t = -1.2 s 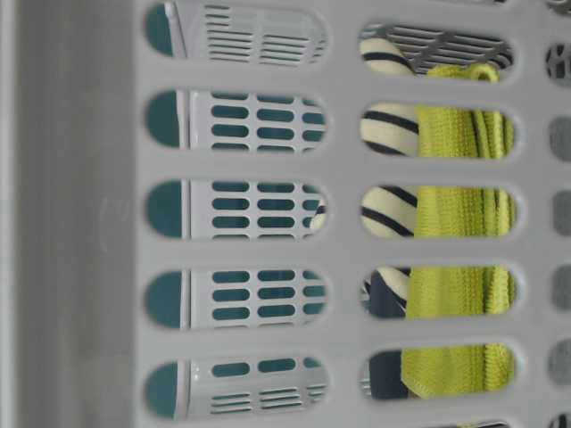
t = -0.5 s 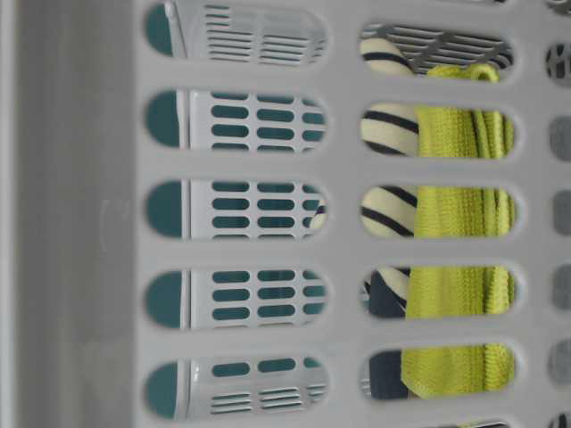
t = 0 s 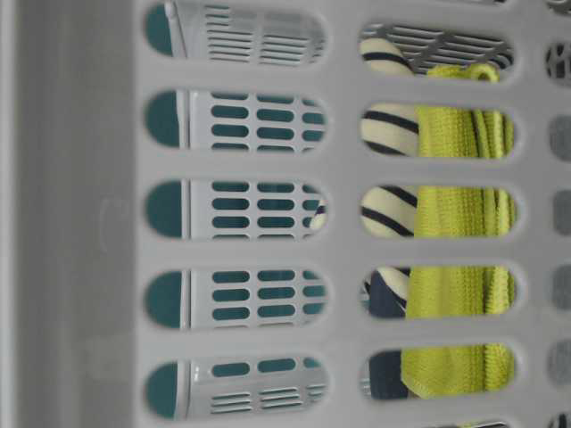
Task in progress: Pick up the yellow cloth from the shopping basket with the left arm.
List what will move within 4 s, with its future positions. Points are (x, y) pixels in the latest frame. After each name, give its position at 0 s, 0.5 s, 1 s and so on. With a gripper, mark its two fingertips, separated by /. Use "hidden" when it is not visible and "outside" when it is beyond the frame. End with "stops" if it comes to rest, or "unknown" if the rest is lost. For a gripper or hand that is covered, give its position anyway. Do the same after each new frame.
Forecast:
yellow cloth: (460, 232) (460, 232) (458, 237) (454, 245) (325, 246) (125, 239) hidden (104, 266) (118, 278)
robot gripper: outside (296, 215)/(291, 202) (347, 226)/(341, 214) (431, 244)/(424, 234) (342, 251)/(335, 242) (97, 247)/(91, 237) (70, 255)/(64, 245) (96, 269)/(90, 259) (109, 278)/(103, 268)

